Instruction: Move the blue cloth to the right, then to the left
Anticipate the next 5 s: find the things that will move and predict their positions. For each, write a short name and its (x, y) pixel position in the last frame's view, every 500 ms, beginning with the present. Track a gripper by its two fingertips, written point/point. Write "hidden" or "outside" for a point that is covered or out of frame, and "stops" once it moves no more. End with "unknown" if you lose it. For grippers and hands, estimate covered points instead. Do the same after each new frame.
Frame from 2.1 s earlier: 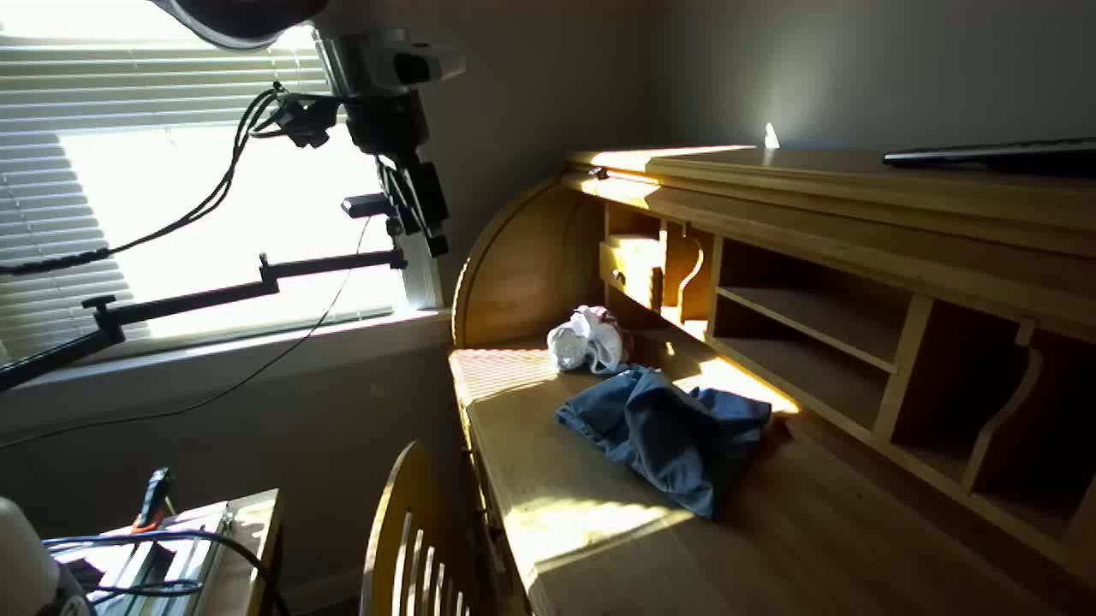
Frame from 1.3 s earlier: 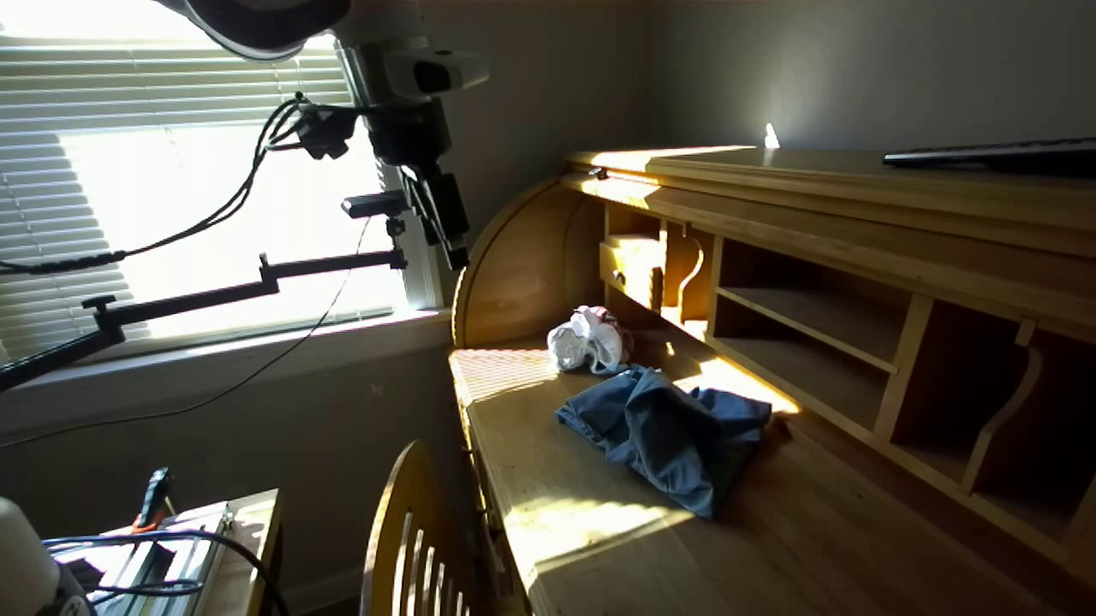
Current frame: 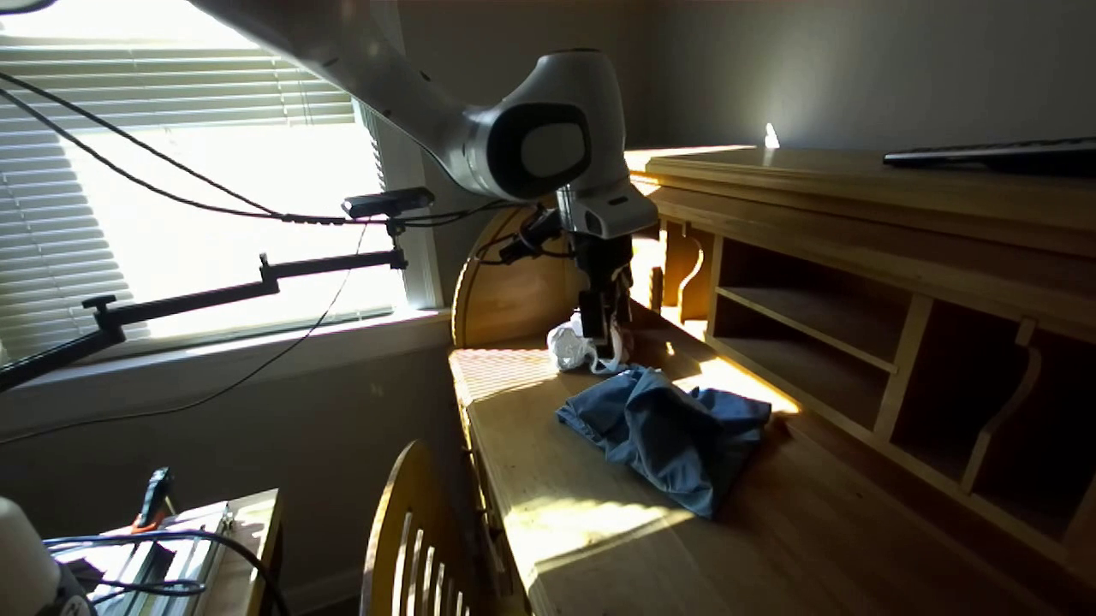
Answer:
blue cloth: (668, 433) (668, 433) (668, 433) (668, 433) (668, 433) (668, 437) (665, 429) (659, 430) (689, 489) (765, 550) (801, 571)
black robot gripper: (598, 346)/(625, 323) (605, 374)/(629, 350) (618, 387)/(639, 358) (631, 390)/(657, 360) (635, 392)/(658, 371) (645, 393)/(653, 386) (637, 371)/(641, 366) (627, 364)/(630, 358) (678, 421)/(680, 412) (844, 542)/(840, 532) (928, 610)/(915, 585)

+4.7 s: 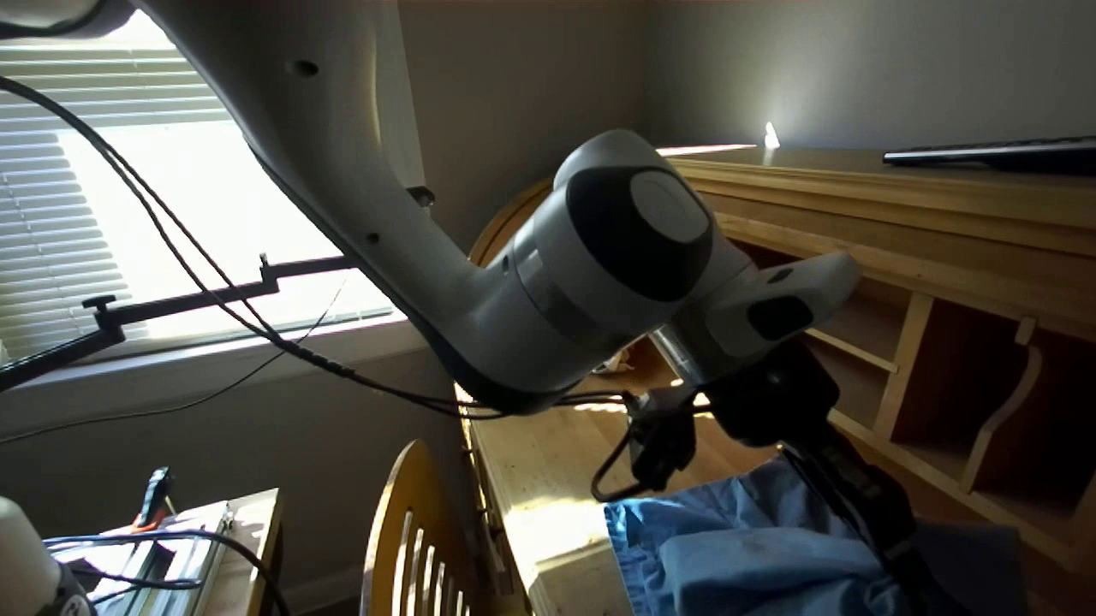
blue cloth: (805, 568) (797, 575) (793, 577) (793, 575) (793, 575) (793, 575) (793, 575) (793, 575) (793, 575) (786, 571) (761, 560)
black robot gripper: (942, 609)/(935, 599) (916, 611)/(897, 573) (838, 566)/(823, 512) (743, 494)/(745, 441) (774, 512)/(767, 460) (805, 530)/(789, 479) (838, 556)/(802, 515) (859, 565)/(814, 534) (855, 571)/(841, 559) (816, 529)/(809, 524) (752, 474)/(747, 469)

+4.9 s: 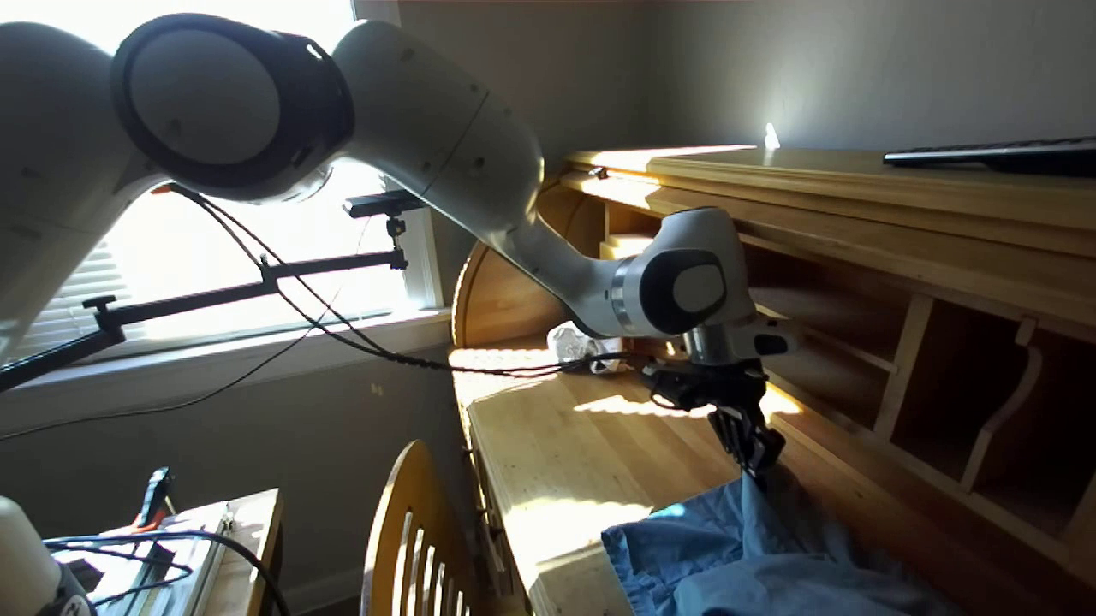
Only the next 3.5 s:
blue cloth: (764, 563) (740, 539) (717, 514) (706, 504) stops
black robot gripper: (759, 479)/(753, 474) (708, 442)/(706, 437) (657, 405)/(658, 400) (635, 389)/(641, 377) (626, 383)/(639, 359) (603, 360)/(616, 332) (567, 334)/(580, 305) (531, 323)/(548, 294)

